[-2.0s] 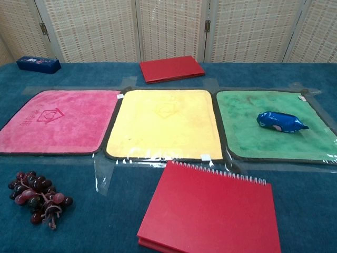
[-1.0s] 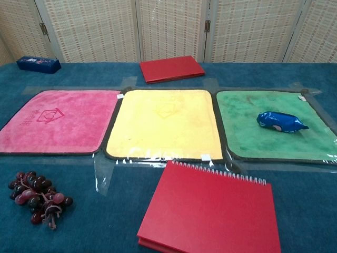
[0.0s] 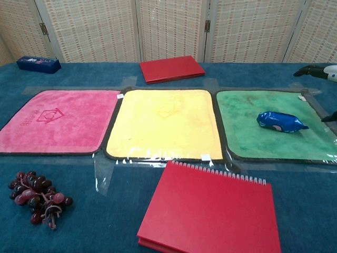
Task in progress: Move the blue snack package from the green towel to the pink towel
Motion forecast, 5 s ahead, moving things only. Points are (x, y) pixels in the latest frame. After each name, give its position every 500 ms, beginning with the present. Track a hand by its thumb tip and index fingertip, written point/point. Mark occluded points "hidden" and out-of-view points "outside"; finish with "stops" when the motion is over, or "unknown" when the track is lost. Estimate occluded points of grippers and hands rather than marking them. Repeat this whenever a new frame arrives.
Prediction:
blue snack package: (281, 122) (263, 121) (226, 121) (205, 125) (208, 127) (199, 128) (165, 126) (152, 126) (152, 129) stops
left robot hand: outside outside outside outside outside outside outside outside outside (0, 57)/(42, 43) (81, 80)/(131, 70)
right robot hand: (322, 120)/(294, 75) (286, 120)/(259, 77) (242, 113)/(214, 69) (221, 110)/(189, 64) (238, 122)/(205, 80) (217, 129)/(181, 91) (178, 125)/(147, 86) (168, 120)/(134, 81) (214, 100)/(175, 55) (336, 55)/(311, 12) outside

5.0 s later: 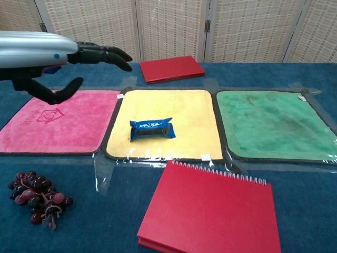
blue snack package: (152, 129) (152, 129) (152, 129) (152, 129) (144, 129) (113, 127) (95, 125) (95, 125) (92, 123) (77, 116) (72, 116)
left robot hand: (81, 80)/(131, 70) (141, 109)/(182, 109) (153, 123)/(187, 125) (160, 129)/(186, 134) (149, 127)/(163, 136) (110, 112)/(125, 121) (84, 100)/(100, 108) (94, 108)/(112, 118) (91, 124)/(107, 132) (72, 109)/(88, 114) (52, 79)/(75, 74)

